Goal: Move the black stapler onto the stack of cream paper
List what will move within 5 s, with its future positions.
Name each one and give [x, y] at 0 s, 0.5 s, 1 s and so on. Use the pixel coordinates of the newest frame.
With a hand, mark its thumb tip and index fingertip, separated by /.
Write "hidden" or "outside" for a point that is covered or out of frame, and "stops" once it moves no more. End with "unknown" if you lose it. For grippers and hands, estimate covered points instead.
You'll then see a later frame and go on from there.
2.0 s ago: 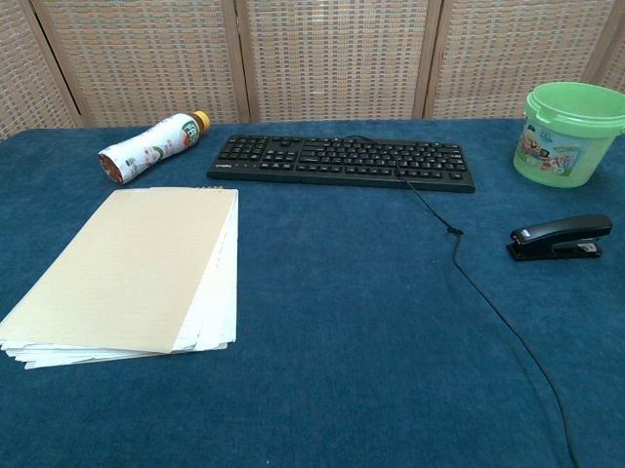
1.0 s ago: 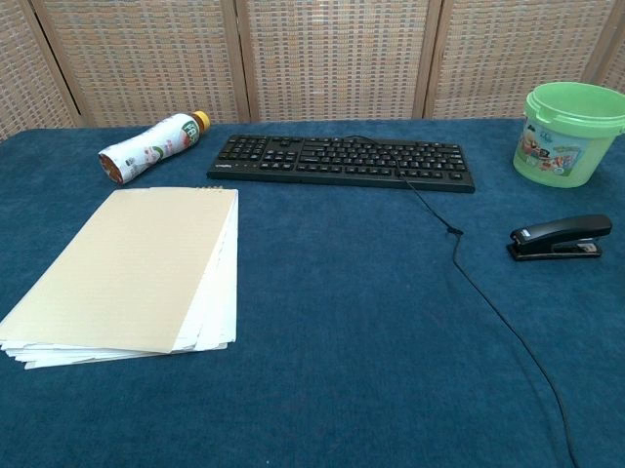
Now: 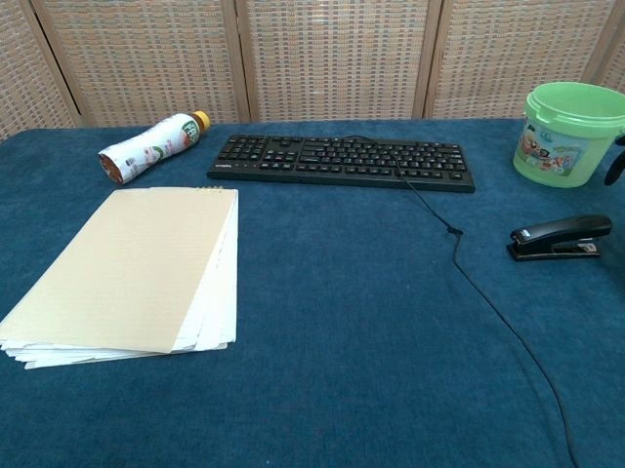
black stapler: [559, 238] [559, 238] [559, 235] [538, 226] [478, 206] [372, 232] [335, 266] [346, 279] stops
right robot hand: [623, 233]/[607, 182] [606, 255]/[586, 207] [596, 249]/[585, 217] [577, 235]/[564, 208] [518, 212]/[505, 186] [407, 240]/[400, 212] [371, 273]/[365, 246] [396, 294]/[373, 237] [493, 242]/[459, 152] [623, 210]/[590, 123] outside

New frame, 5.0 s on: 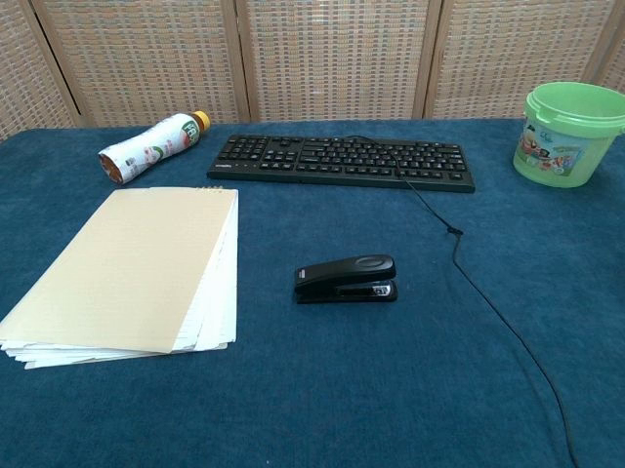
black stapler: [346, 279] [346, 279] [346, 279] [346, 279] [346, 279] [352, 271] [262, 192] [154, 174] [109, 199] [127, 234] [129, 247]
left robot hand: outside [98, 205]/[122, 135] [229, 235]/[248, 174] [311, 279]/[321, 222] [341, 299]/[350, 249] [361, 285]/[363, 250] [273, 207]/[275, 169] [163, 186]/[166, 150] [116, 209]/[120, 176] [130, 246]/[138, 213] [132, 262]/[151, 209]

